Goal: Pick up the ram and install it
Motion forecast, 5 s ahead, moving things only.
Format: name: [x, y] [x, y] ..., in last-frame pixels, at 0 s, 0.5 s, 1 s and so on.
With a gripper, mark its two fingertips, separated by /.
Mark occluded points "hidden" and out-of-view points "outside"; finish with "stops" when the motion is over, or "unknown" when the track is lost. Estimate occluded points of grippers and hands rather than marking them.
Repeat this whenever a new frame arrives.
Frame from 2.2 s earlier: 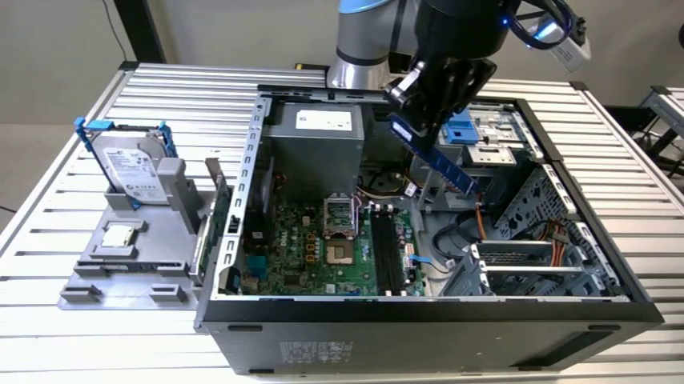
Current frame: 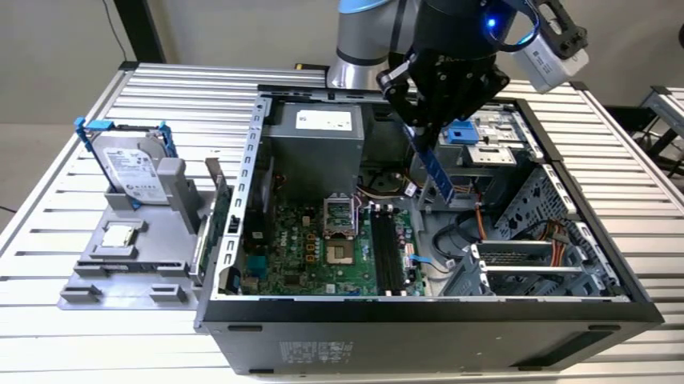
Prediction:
RAM stick: [430, 162] [429, 163] [428, 164] [427, 164] [426, 165] [426, 167] [427, 168] [427, 171] [427, 175] stops

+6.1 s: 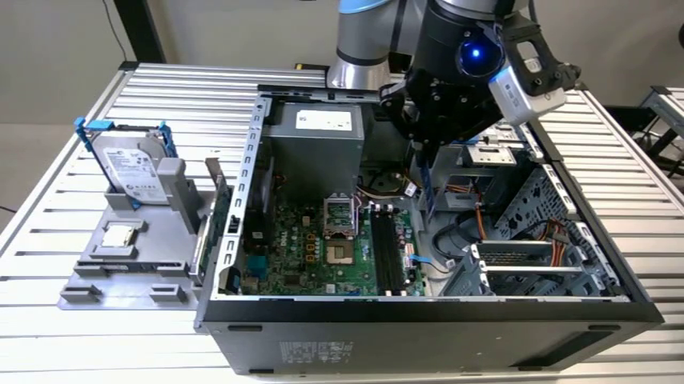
RAM stick: [425, 180] [424, 186] [423, 192] [422, 197] [421, 200] [421, 204] [419, 208] [417, 213] [415, 217] [413, 222] [412, 227]
gripper: [423, 161]/[423, 161] [422, 167]/[422, 167] [421, 172]/[421, 172] [421, 177]/[421, 177] [419, 182]/[419, 182] [419, 183]/[419, 183] [418, 188]/[418, 188] [417, 193]/[417, 193] [415, 198]/[415, 198] [413, 203]/[413, 203] [412, 207]/[412, 207]

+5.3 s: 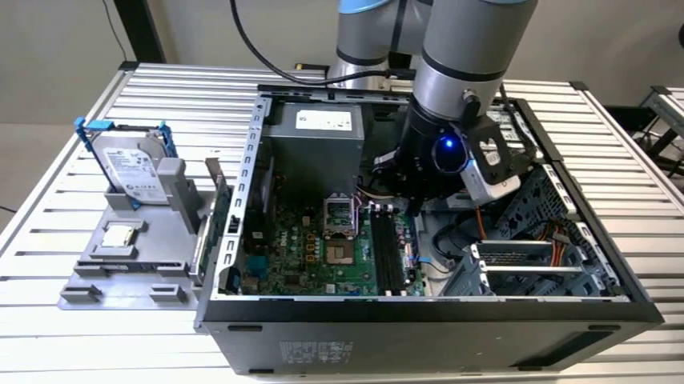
RAM stick: [410, 229] [409, 232] [408, 236] [406, 239] [405, 242] [403, 244] stops
gripper: [411, 210]/[411, 210] [409, 215]/[409, 215] [407, 220]/[407, 220] [405, 223]/[405, 223] [404, 227]/[404, 227] [402, 230]/[402, 230] stops

